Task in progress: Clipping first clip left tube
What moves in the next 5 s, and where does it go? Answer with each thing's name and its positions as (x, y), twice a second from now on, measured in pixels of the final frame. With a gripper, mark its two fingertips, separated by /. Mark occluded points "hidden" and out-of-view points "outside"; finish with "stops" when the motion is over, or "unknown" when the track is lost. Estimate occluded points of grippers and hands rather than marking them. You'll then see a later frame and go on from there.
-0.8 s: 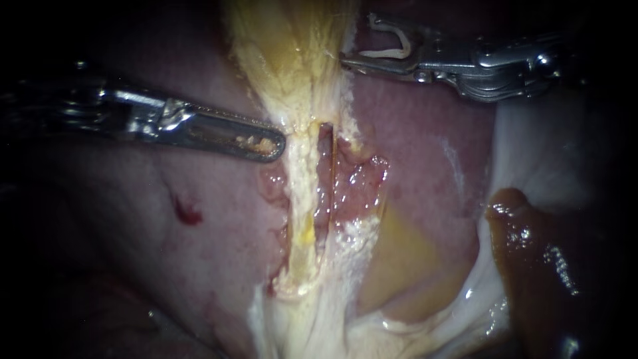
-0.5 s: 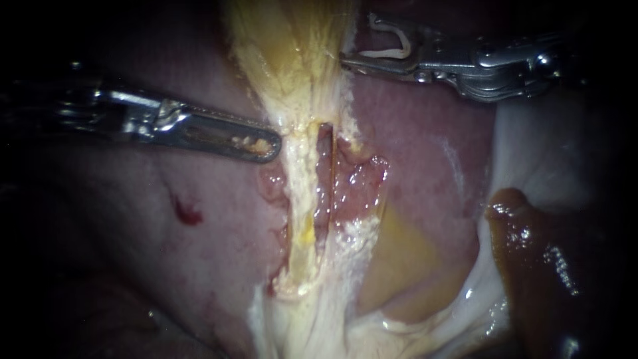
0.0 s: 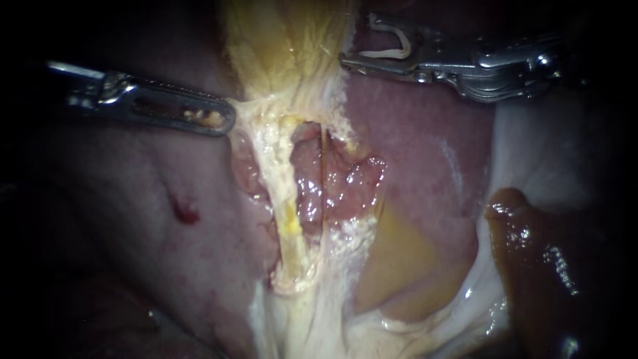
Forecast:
white surgical clip: (391, 41) (388, 60) (382, 89) (376, 147) (365, 194) (347, 224) (333, 238) (331, 234) (323, 233) (304, 256) (294, 273)
pale cystic duct tube: (284, 199) (280, 200) (277, 200) (277, 200) (277, 200) (277, 201) (277, 202) (279, 203) (280, 204) (277, 207) (275, 211)
right gripper: (370, 18)/(340, 61) (365, 33)/(338, 80) (357, 60)/(332, 111) (344, 118)/(327, 177) (330, 167)/(320, 228) (311, 199)/(306, 258) (295, 215)/(293, 272) (294, 212)/(292, 267) (288, 211)/(284, 268) (269, 234)/(269, 292) (256, 251)/(260, 309)

